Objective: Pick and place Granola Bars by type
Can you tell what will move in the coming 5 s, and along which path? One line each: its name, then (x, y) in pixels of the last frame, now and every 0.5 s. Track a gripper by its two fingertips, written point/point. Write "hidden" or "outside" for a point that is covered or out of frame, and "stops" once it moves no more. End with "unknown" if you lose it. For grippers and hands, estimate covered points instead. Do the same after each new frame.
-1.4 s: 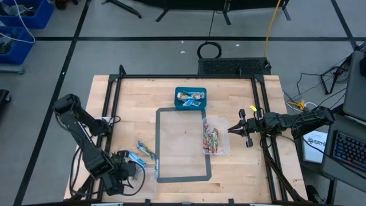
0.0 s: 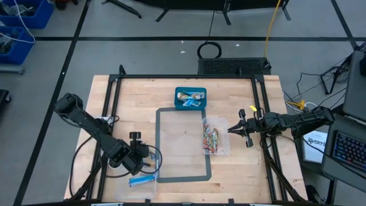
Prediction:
green and brown granola bar: (146, 150) (146, 150) (146, 150) (146, 150) (146, 150) (146, 150) (146, 150) (148, 145) (146, 143) (141, 152) (136, 162)
robot's left gripper: (144, 147)/(144, 153) (142, 145)/(142, 152) (143, 150)/(143, 156) (146, 146)/(146, 152) (146, 148)/(145, 154) (146, 148)/(145, 154) (147, 149)/(147, 149) (153, 145)/(153, 145) (150, 144)/(150, 144) (140, 141)/(140, 141) (138, 165)/(138, 165)

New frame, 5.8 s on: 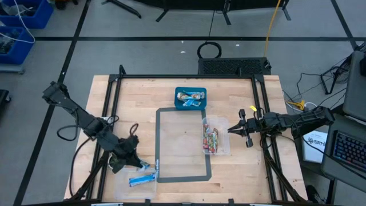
blue and white granola bar: (136, 159) (136, 159) (136, 159) (136, 159) (137, 158) (137, 157) (137, 157) (137, 157) (137, 157) (137, 157) (141, 147)
robot's left gripper: (142, 166)/(142, 166) (139, 174)/(139, 175) (135, 175)/(135, 175) (136, 178)/(136, 179) (136, 168)/(136, 169) (139, 172)/(140, 172) (139, 157)/(139, 157) (133, 155)/(133, 155) (134, 159)/(134, 159) (133, 159)/(133, 159) (138, 149)/(138, 149)

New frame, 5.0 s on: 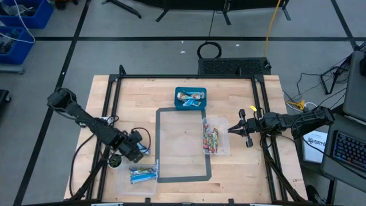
blue and white granola bar: (141, 147) (144, 134) (145, 134) (145, 138) (145, 139) (146, 140) hidden (157, 136) (154, 146) (144, 165) (142, 172)
robot's left gripper: (138, 149)/(138, 149) (142, 130)/(142, 130) (143, 130)/(143, 130) (151, 135)/(151, 136) (150, 135)/(150, 139) (148, 136)/(147, 143) (148, 134)/(147, 139) (158, 135)/(158, 136) (163, 143)/(163, 144) (143, 168)/(143, 168) (141, 172)/(141, 172)

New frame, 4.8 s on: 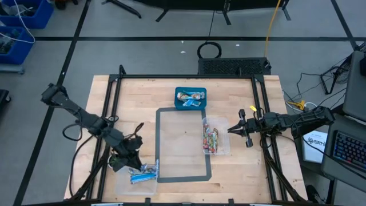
blue and white granola bar: (143, 169) (141, 178) (146, 179) (151, 179) stops
robot's left gripper: (143, 170)/(143, 170) (141, 177)/(141, 177) (143, 181)/(143, 182) (144, 180)/(144, 182) (148, 175)/(148, 178) (161, 151)/(161, 154) (163, 128)/(163, 132) (151, 117)/(151, 120) (152, 120)/(152, 123) (152, 122)/(152, 125) (152, 123)/(151, 126)

